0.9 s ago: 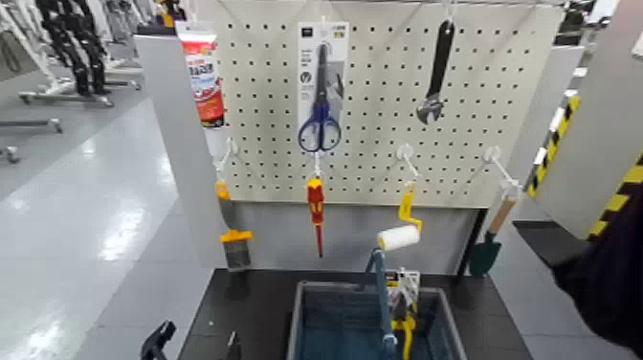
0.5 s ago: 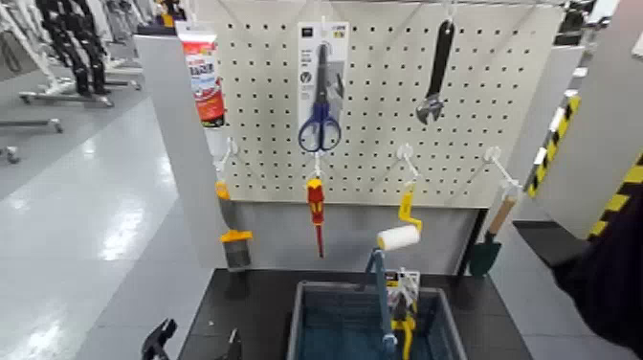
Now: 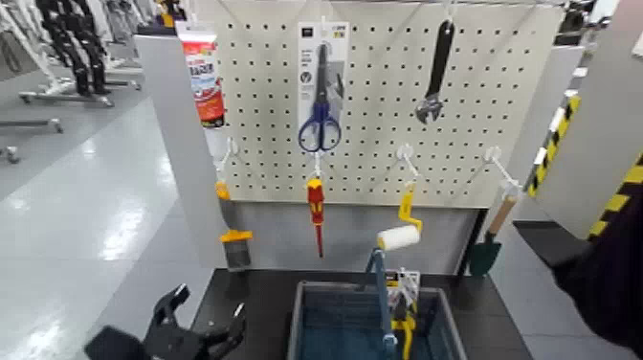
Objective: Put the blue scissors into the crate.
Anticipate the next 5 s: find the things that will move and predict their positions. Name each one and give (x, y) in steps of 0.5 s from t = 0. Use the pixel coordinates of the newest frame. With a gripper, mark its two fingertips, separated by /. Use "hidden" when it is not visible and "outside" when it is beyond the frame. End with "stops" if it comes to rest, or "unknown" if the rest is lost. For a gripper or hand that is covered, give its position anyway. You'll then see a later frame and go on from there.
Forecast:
blue scissors in card packaging: (321, 86) (321, 86) (321, 86) (321, 86) (321, 86) (321, 86) (321, 86) (321, 86) (321, 83) (320, 81) (317, 60)
robot's left gripper: (187, 293)/(244, 312) (206, 237)/(251, 262) (222, 195)/(262, 222) (245, 161)/(282, 192) (262, 133)/(296, 166) (280, 99)/(313, 136) (294, 78)/(327, 116) (310, 77)/(332, 104) (327, 86)/(329, 88) (325, 84)/(326, 85) (320, 66)/(321, 67)

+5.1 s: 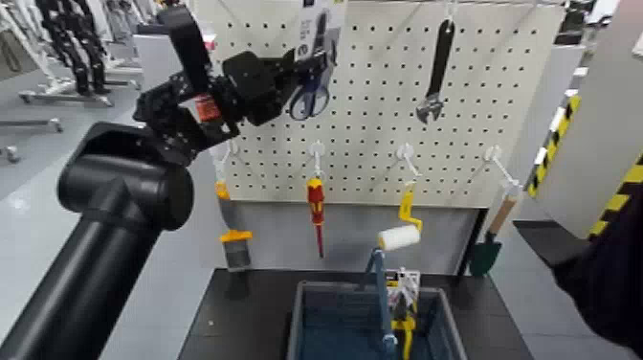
blue scissors in card packaging: (316, 54) (342, 28) (364, 80) (369, 143) (352, 212) (345, 260) (342, 291) (342, 310) (346, 322) stops
robot's left gripper: (322, 56)/(323, 58) (349, 23)/(350, 24) (391, 65)/(392, 66) (374, 152)/(375, 153) (354, 213)/(355, 214) (349, 258)/(350, 259) (347, 288)/(347, 289) (344, 303)/(348, 308) (332, 293)/(352, 316) (319, 283)/(349, 317) (251, 289)/(297, 315)

